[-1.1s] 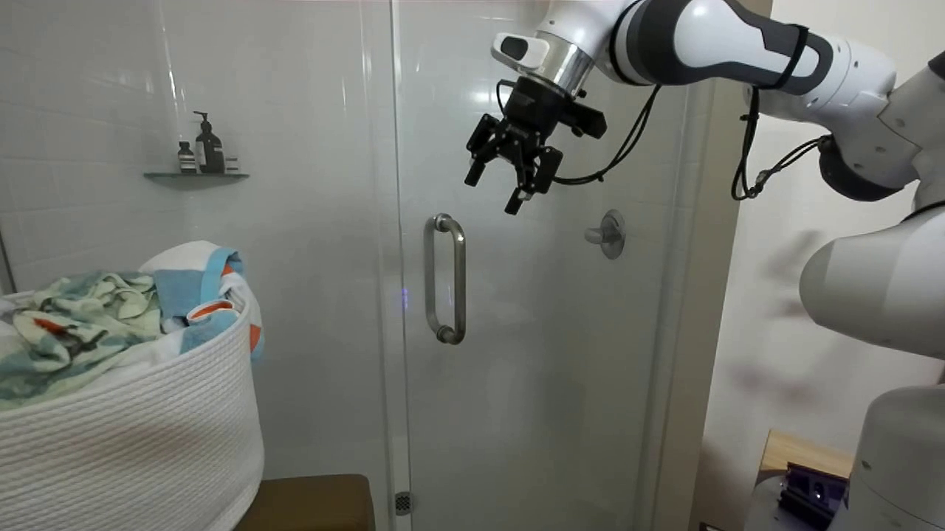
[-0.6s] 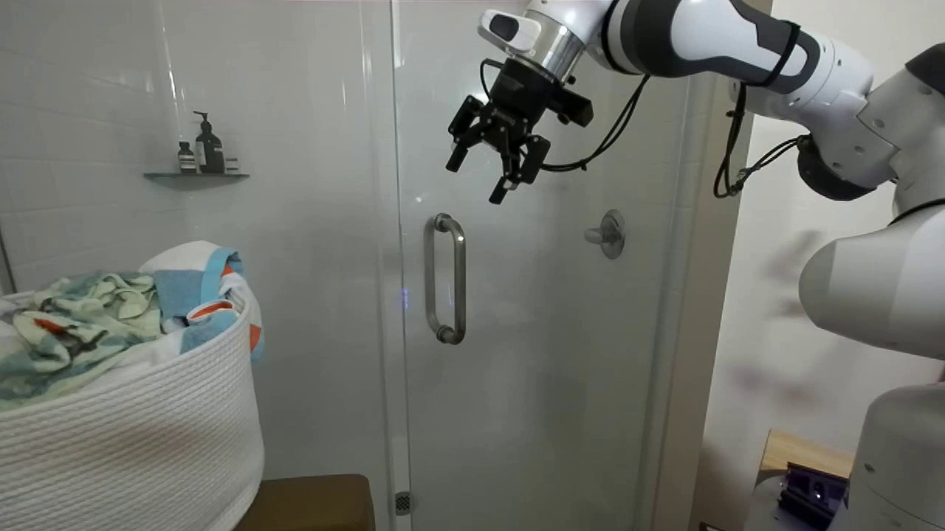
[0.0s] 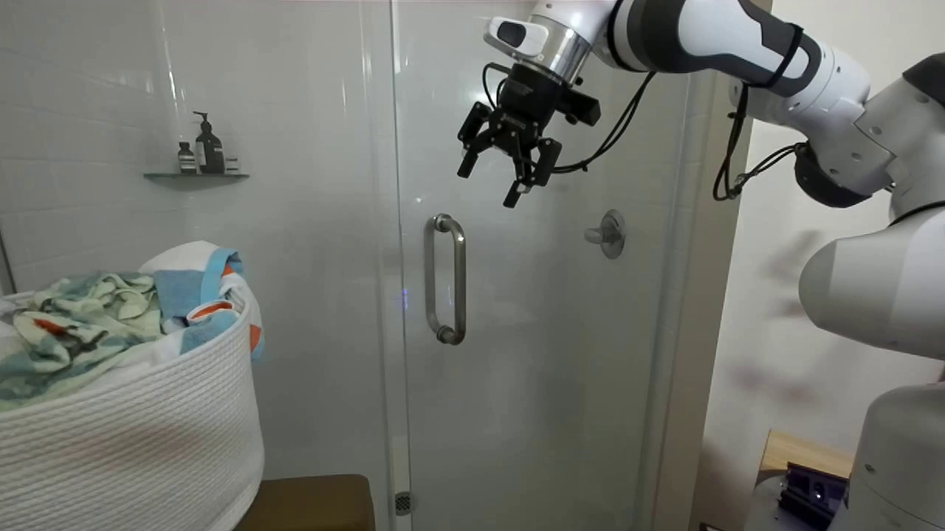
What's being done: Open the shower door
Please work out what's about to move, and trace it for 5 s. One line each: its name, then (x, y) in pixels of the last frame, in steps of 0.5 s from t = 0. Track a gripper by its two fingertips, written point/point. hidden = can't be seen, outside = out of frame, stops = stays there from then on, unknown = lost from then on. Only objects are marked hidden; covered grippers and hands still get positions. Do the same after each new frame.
gripper: (465, 178)/(506, 205) (463, 179)/(504, 207) (463, 180)/(504, 207) (463, 180)/(504, 207) (463, 180)/(504, 207) (463, 180)/(504, 207) (457, 180)/(499, 208) (452, 171)/(493, 199) (443, 138)/(487, 170) (425, 112)/(473, 148) (414, 110)/(466, 145)

